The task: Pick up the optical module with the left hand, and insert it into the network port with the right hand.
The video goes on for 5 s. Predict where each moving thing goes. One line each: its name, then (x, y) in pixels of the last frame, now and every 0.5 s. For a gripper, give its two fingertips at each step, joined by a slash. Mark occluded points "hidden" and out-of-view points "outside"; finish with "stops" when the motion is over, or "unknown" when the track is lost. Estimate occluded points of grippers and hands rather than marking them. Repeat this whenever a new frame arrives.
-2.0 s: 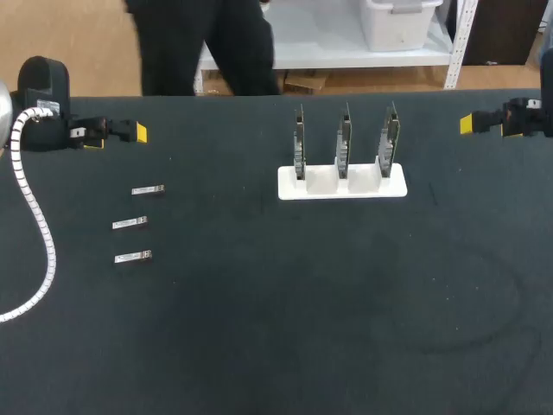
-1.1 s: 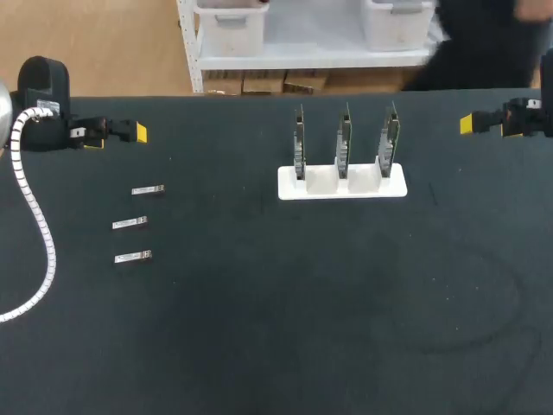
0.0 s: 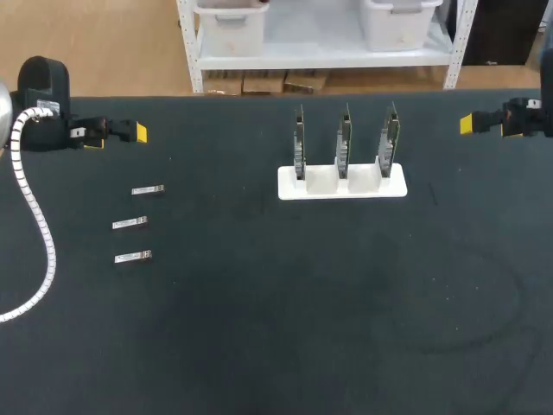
robot's left gripper: (101, 142)/(142, 137) (103, 134)/(143, 140) (104, 132)/(136, 162) (114, 148)/(127, 189) (126, 156)/(134, 198) (129, 161)/(137, 202) (132, 168)/(140, 206) (133, 173)/(141, 210) (135, 178)/(143, 214) (137, 179)/(144, 213) (140, 192)/(142, 200)

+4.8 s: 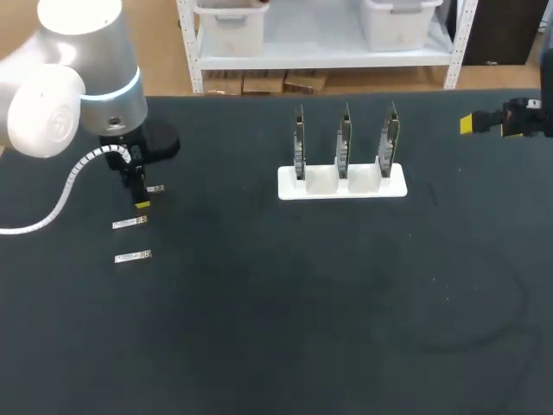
silver optical module: (148, 190) (154, 187) (186, 110) (182, 78) (202, 54) (244, 44) (264, 43) (279, 45) (294, 46) (298, 49) (303, 58)
robot's left gripper: (139, 188)/(143, 205) (144, 190)/(146, 194) (179, 117)/(182, 120) (181, 66)/(184, 66) (193, 59)/(195, 59) (252, 52)/(254, 54) (260, 55)/(262, 58) (287, 76)/(289, 81) (297, 60)/(297, 63) (294, 51)/(295, 54) (304, 70)/(305, 75)

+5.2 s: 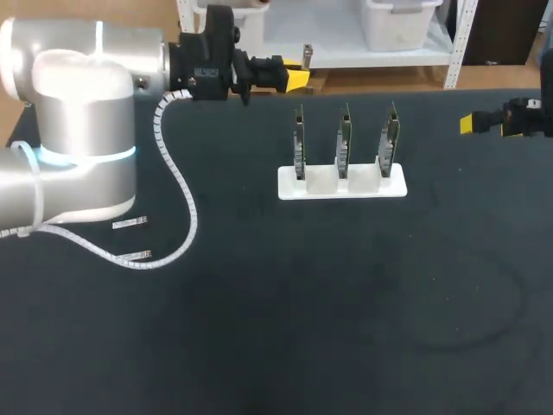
silver optical module: (306, 64) (306, 72) (305, 78) (302, 84) (302, 87) (300, 88) (304, 87) stops
robot's left gripper: (303, 72)/(305, 76) (304, 85)/(305, 89) (304, 84)/(305, 88) (301, 92)/(302, 95) (301, 96)/(301, 100) (299, 96)/(300, 100) (304, 94)/(305, 97) stops
robot's right gripper: (464, 129)/(502, 131) (464, 129)/(502, 131) (464, 129)/(502, 131) (464, 129)/(502, 131) (464, 129)/(502, 131) (464, 129)/(502, 131) (464, 129)/(502, 131) (464, 128)/(502, 131) (439, 103)/(473, 91) (423, 100)/(446, 87) (427, 98)/(442, 88)

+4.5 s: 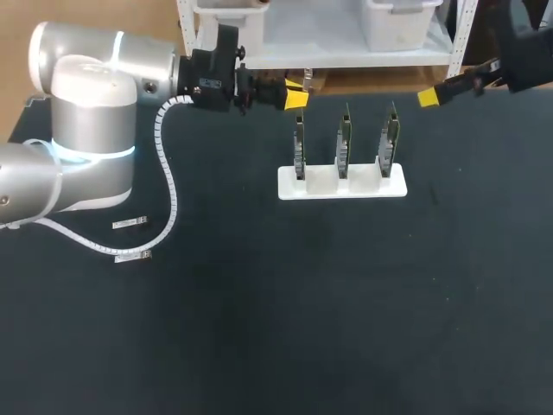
robot's right gripper: (423, 100)/(446, 87) (427, 98)/(442, 88) (384, 61)/(391, 36) (352, 56)/(349, 36) (339, 56)/(335, 38) (339, 58)/(336, 39) (333, 68)/(329, 47) (332, 89)/(321, 65) (325, 93)/(315, 69) (315, 98)/(307, 73) (313, 92)/(305, 66)

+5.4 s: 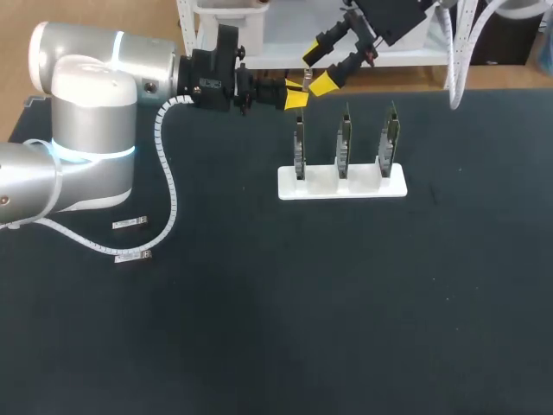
silver optical module: (305, 86) (305, 86) (305, 86) (306, 87) (306, 88) (307, 89) (306, 89) (307, 90) (308, 91) (303, 96) (300, 98)
robot's left gripper: (305, 94)/(306, 98) (305, 94)/(306, 98) (305, 94)/(306, 98) (305, 95)/(306, 98) (303, 86)/(308, 106) (281, 81)/(285, 117) (281, 97)/(283, 136) stops
robot's right gripper: (313, 89)/(306, 63) (311, 92)/(303, 65) (307, 85)/(302, 71) (306, 80)/(305, 76) (306, 83)/(305, 79) (307, 83)/(306, 79) (306, 83)/(305, 79) (307, 83)/(305, 79) (307, 84)/(305, 80) (303, 92)/(301, 88) (297, 90)/(295, 86)

